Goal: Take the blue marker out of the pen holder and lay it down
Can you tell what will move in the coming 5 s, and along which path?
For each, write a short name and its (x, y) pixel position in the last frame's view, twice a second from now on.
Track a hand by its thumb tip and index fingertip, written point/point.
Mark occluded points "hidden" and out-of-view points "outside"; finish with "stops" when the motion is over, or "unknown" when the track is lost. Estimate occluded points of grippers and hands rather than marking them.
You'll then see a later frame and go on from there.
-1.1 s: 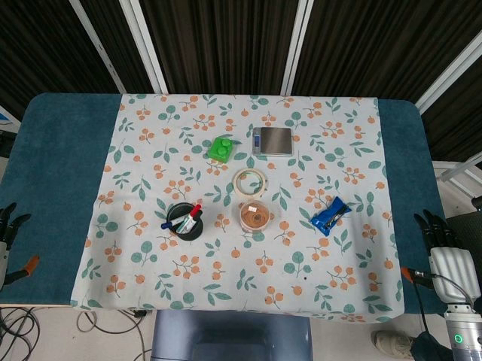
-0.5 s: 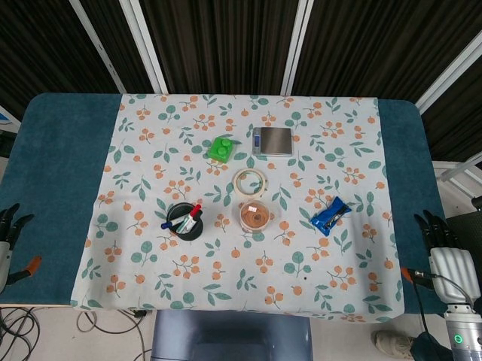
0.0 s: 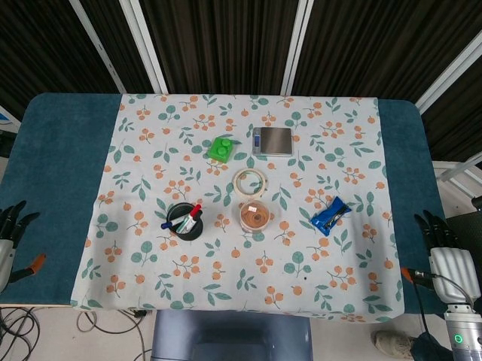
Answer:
blue-capped marker: (175, 221) (175, 221) (175, 221) (175, 221) (175, 221) (175, 221) (175, 221) (175, 221) (174, 219) (152, 210) (134, 203)
left hand: (44, 255)/(39, 214) (67, 240)/(69, 208) (123, 230)/(132, 208) (145, 226)/(153, 209) (157, 229)/(162, 215) (163, 229)/(168, 216) (166, 229)/(170, 217) (168, 229)/(170, 221) (166, 227)/(169, 219) (141, 221)/(144, 214) (123, 215)/(125, 207)

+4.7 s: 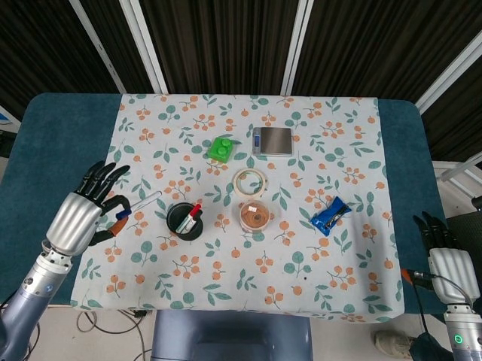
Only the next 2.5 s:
blue-capped marker: (139, 205) (130, 202) (150, 196) (160, 203) (165, 215) (169, 225)
left hand: (126, 218)/(129, 211) (121, 212)/(123, 205) (141, 204)/(144, 198) (152, 210)/(155, 205) (148, 221)/(154, 206) (142, 231)/(152, 205)

